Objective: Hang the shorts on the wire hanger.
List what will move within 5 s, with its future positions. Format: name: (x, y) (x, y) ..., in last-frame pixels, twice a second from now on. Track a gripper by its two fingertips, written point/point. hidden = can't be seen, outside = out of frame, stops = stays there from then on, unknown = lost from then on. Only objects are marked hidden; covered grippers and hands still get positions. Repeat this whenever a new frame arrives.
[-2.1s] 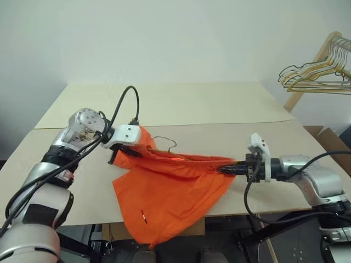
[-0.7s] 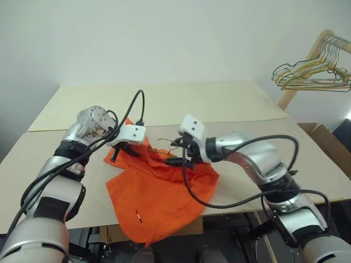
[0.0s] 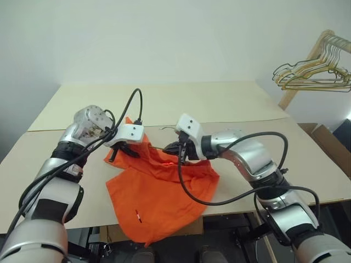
orange shorts: (160, 187) (160, 187) (162, 186) (162, 185) (166, 184) (171, 182) (179, 179) (182, 178) (183, 177) (184, 177) (186, 177)
wire hanger: (171, 155) (173, 156) (177, 157) (180, 156) (183, 157) (186, 156) (190, 143) (192, 140) (193, 139) (192, 138) (191, 136)
left gripper: (140, 155)/(140, 157) (139, 142)/(133, 161) (130, 145)/(126, 160) (130, 150)/(129, 153) (126, 151)/(126, 154) (124, 150)/(123, 157) (130, 139)/(128, 163) (154, 130)/(148, 149) (157, 144)/(156, 149) (158, 147)/(157, 149) (158, 148)/(157, 150)
right gripper: (163, 148)/(162, 151) (166, 150)/(164, 153) (170, 151)/(169, 154) (174, 150)/(173, 152) (179, 151)/(178, 153) (184, 149)/(183, 151) (187, 136)/(186, 139) (186, 134)/(185, 137) (187, 132)/(186, 135) (207, 122)/(203, 132) (240, 104)/(230, 128)

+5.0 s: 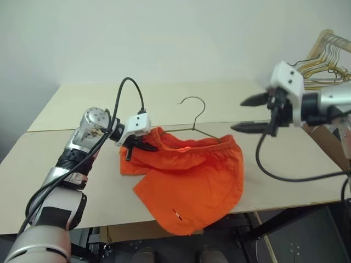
orange shorts: (186, 177) (186, 177) (187, 177) (192, 178) (214, 172) (277, 156) (315, 155) (316, 160) (320, 168) (322, 175) (323, 181)
wire hanger: (191, 136) (191, 136) (192, 136) (206, 137) (254, 133) (310, 122) hidden hidden hidden hidden hidden
left gripper: (158, 148)/(157, 150) (158, 148)/(157, 150) (158, 144)/(158, 150) (159, 117)/(164, 139) (162, 75)/(174, 99) (189, 92)/(198, 119) (190, 96)/(199, 122) (189, 94)/(197, 121) (187, 94)/(196, 120) (185, 94)/(194, 120) (183, 93)/(192, 120)
right gripper: (240, 104)/(230, 128) (229, 138)/(226, 150) (220, 153)/(219, 155) (229, 162)/(228, 164) (260, 167)/(259, 170) (314, 152)/(313, 155) (340, 138)/(339, 141) (336, 154)/(335, 156) outside outside outside

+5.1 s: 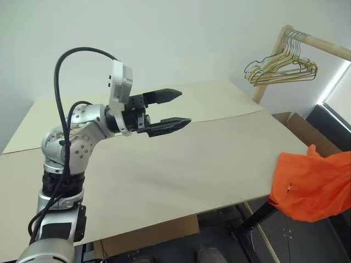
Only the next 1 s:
orange shorts: (324, 182) (325, 192) (325, 204)
left gripper: (182, 93)/(191, 120) (168, 104)/(179, 129) (151, 118)/(165, 141)

